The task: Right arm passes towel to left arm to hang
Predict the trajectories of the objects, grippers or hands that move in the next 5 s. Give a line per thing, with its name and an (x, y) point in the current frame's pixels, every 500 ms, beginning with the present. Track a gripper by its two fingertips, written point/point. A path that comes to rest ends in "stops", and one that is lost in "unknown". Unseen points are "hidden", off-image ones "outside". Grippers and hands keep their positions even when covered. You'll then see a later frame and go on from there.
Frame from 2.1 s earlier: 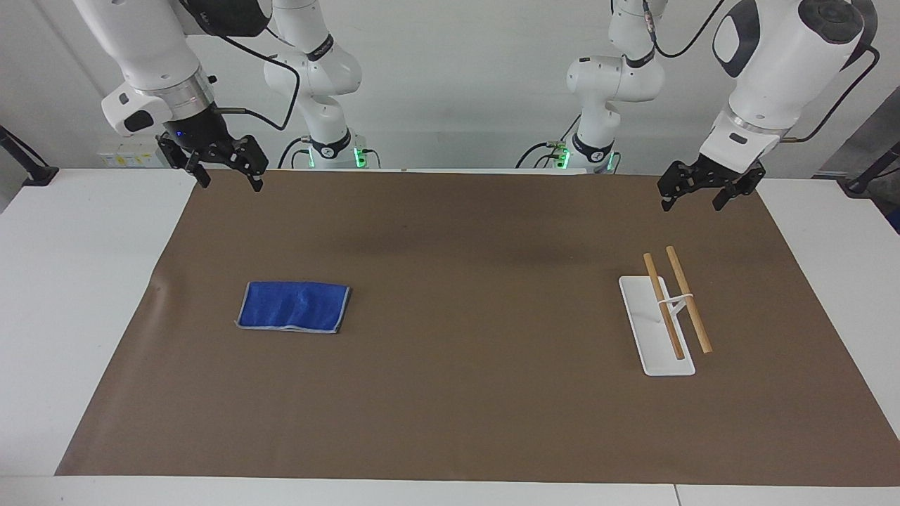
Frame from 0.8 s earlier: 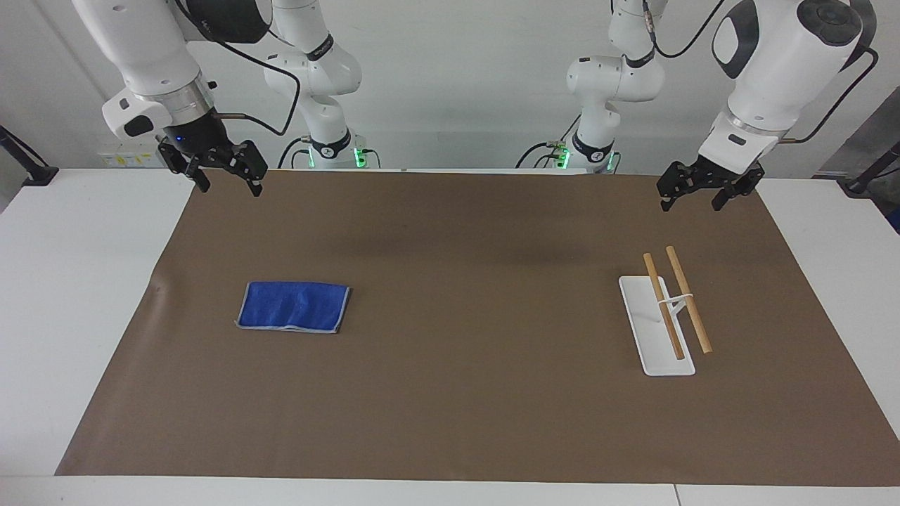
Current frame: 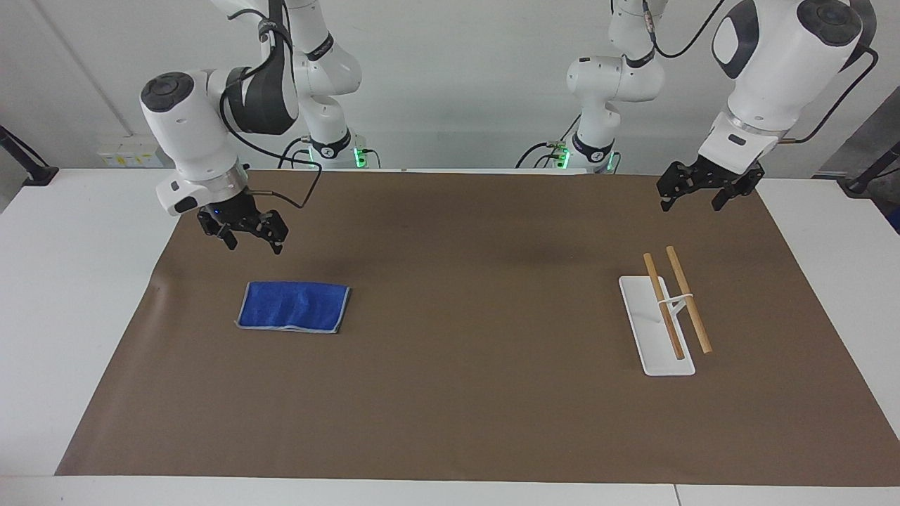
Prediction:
blue towel: (294, 306) (294, 306) (294, 306) (295, 308) (292, 310) (292, 312) (331, 298) (387, 278) (450, 247) (486, 228) (506, 224)
robot's left gripper: (667, 207)/(715, 206) (667, 207)/(715, 206) (667, 207)/(715, 206) (667, 207)/(715, 206) (667, 207)/(715, 206) (667, 207)/(715, 206) (667, 207)/(715, 206) (657, 206)/(704, 206) (635, 200)/(681, 203) (608, 204)/(644, 203) (586, 230)/(609, 221)
robot's right gripper: (238, 252)/(280, 256) (255, 291)/(293, 295) (271, 309)/(308, 312) (279, 311)/(312, 313) (291, 314)/(295, 314) (295, 306)/(297, 306) (334, 292)/(336, 292) (396, 266)/(397, 266) (442, 242)/(443, 242) (478, 228)/(479, 228) (494, 225)/(496, 225)

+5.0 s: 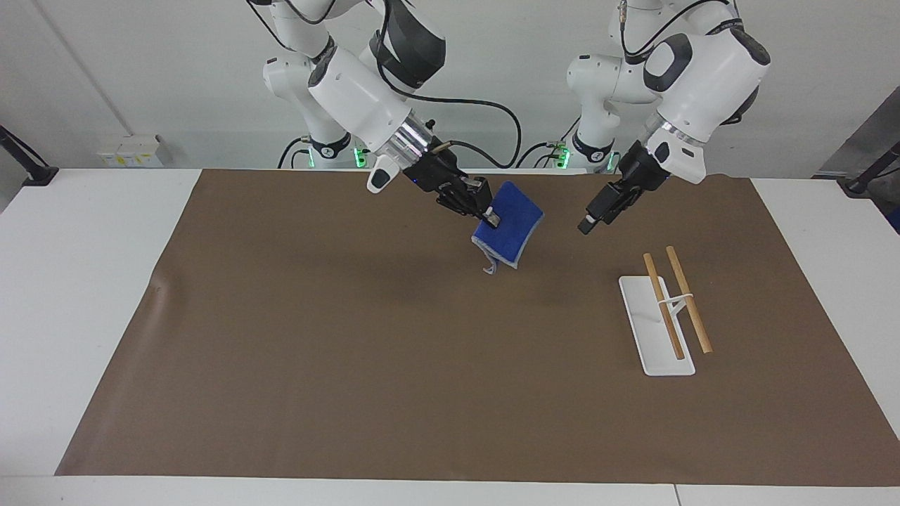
blue towel: (508, 224) (510, 221) (509, 221) (509, 221) (508, 221) (508, 221) (510, 226) (526, 235) (598, 255) (654, 272) (660, 280)
robot's left gripper: (585, 230)/(607, 222) (568, 238)/(575, 221) (544, 231)/(545, 210) (547, 233)/(540, 213) (534, 230)/(528, 211) (523, 225)/(521, 218) (525, 224)/(525, 223) (534, 228)/(534, 228) (613, 255)/(613, 255) (684, 268)/(684, 267) (687, 284)/(687, 284)
robot's right gripper: (495, 225)/(496, 224) (498, 222)/(499, 222) (498, 222)/(499, 222) (497, 222)/(499, 222) (496, 221)/(497, 221) (496, 221)/(497, 221) (495, 221)/(498, 220) (462, 219)/(492, 215) (423, 227)/(462, 226) (396, 228)/(436, 229) (387, 228)/(428, 228)

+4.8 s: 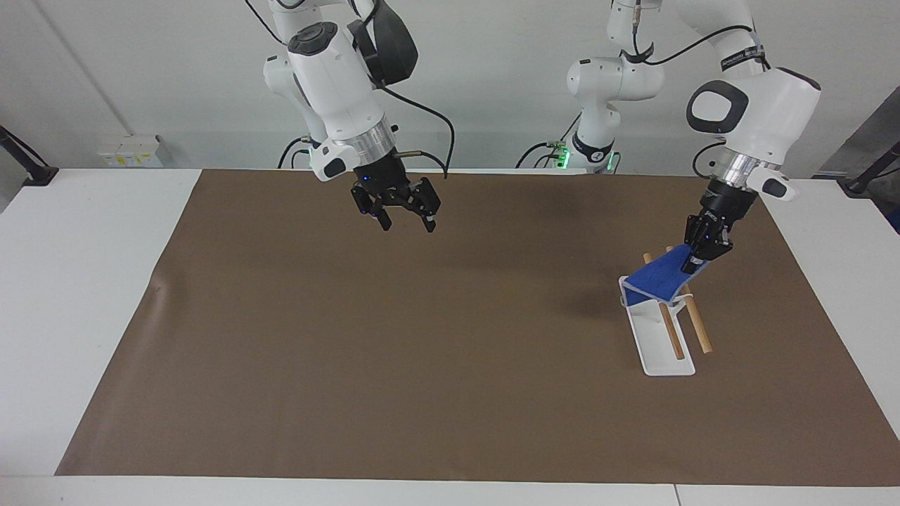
blue towel: (662, 275) (658, 286) (643, 296) (638, 307) (642, 317) (671, 320) (679, 319) (687, 318) (686, 318) (671, 313) (668, 315)
robot's left gripper: (689, 277)/(689, 276) (670, 286)/(670, 286) (665, 295)/(664, 295) (653, 307)/(653, 307) (660, 312)/(659, 312) (714, 315)/(713, 315) (730, 313)/(729, 313) (736, 310)/(735, 309) (715, 299)/(715, 299) (711, 298)/(706, 294) (726, 301)/(701, 281)
robot's right gripper: (388, 227)/(429, 228) (382, 229)/(423, 231) (340, 219)/(382, 222) (274, 208)/(317, 214) (233, 187)/(280, 196) (227, 190)/(275, 200) (226, 192)/(276, 199) (214, 193)/(264, 199) stops

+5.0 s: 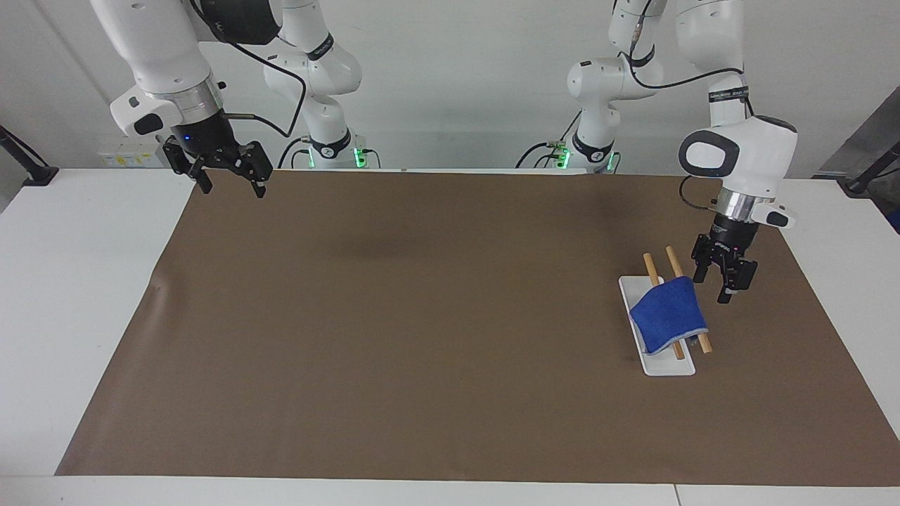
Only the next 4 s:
robot's left gripper: (726, 301)/(701, 281) (726, 296)/(702, 275) (735, 272)/(722, 249) (696, 238)/(714, 219) (652, 215)/(691, 207) (667, 208)/(712, 204) (673, 218)/(720, 215) stops

